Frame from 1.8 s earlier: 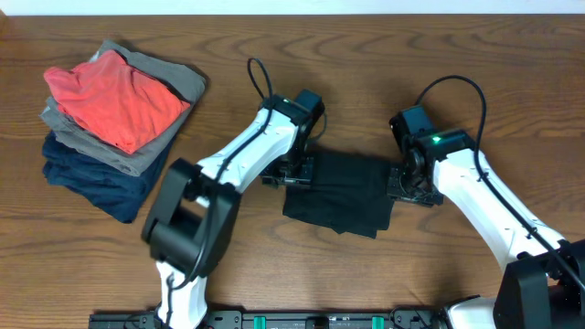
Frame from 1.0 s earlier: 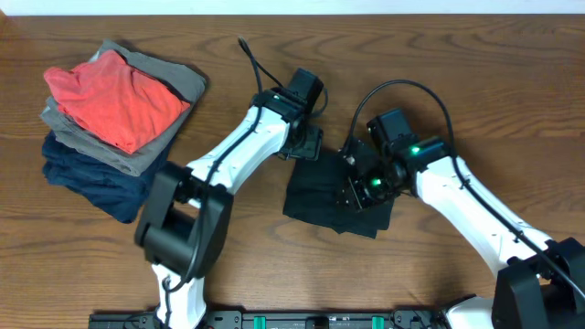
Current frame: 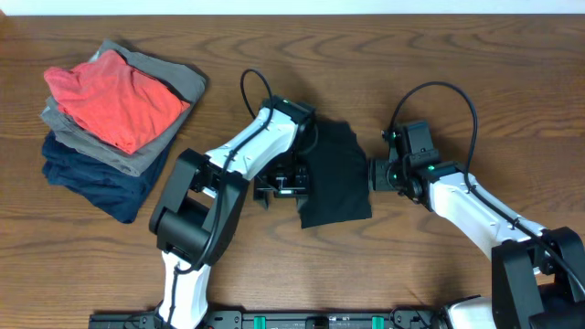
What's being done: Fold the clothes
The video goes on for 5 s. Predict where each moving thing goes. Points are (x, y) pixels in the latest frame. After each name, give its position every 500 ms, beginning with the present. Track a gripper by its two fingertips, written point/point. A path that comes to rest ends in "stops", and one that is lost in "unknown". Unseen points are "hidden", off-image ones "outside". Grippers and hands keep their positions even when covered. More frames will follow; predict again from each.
folded black garment: (330, 173) (330, 173) (330, 173) (328, 169) (280, 134) (177, 79) (122, 83) (116, 90) (116, 93) stops
robot's left gripper: (269, 206)/(298, 207) (258, 136)/(296, 129) (285, 158)/(319, 152) (328, 164)/(330, 164) (263, 109)/(265, 109) (146, 70)/(149, 69) (87, 81)/(92, 78) (45, 87)/(70, 66) (64, 49)/(95, 31) (84, 70)/(111, 52) (92, 72)/(121, 53)
robot's right gripper: (368, 175)/(394, 175) (381, 194)/(412, 195) (382, 196)/(414, 196) (382, 198)/(414, 198) (384, 200)/(417, 200) stops

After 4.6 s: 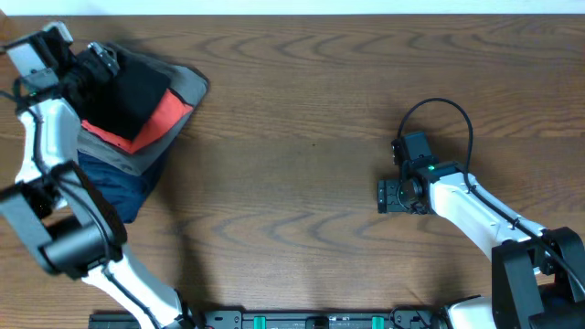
robot's left gripper: (89, 74)/(115, 56) (89, 63)/(121, 43) (201, 101)/(240, 91) (205, 192)/(251, 192) (194, 201)/(242, 199) (170, 211)/(220, 210) stops
robot's right gripper: (384, 201)/(419, 202) (382, 202)/(420, 203) (361, 177)/(400, 180) (383, 210)/(421, 226) (388, 211)/(426, 224) (420, 189)/(464, 198) (423, 193)/(468, 203) (427, 194)/(474, 203) (427, 184)/(477, 183) (419, 185)/(469, 181) (419, 185)/(469, 181)

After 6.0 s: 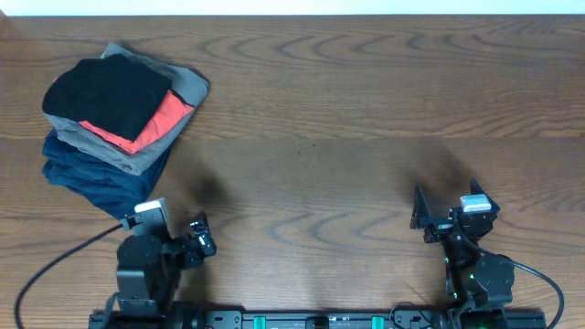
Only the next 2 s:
robot's left gripper: (158, 223)/(204, 212) (162, 192)/(206, 185) stops

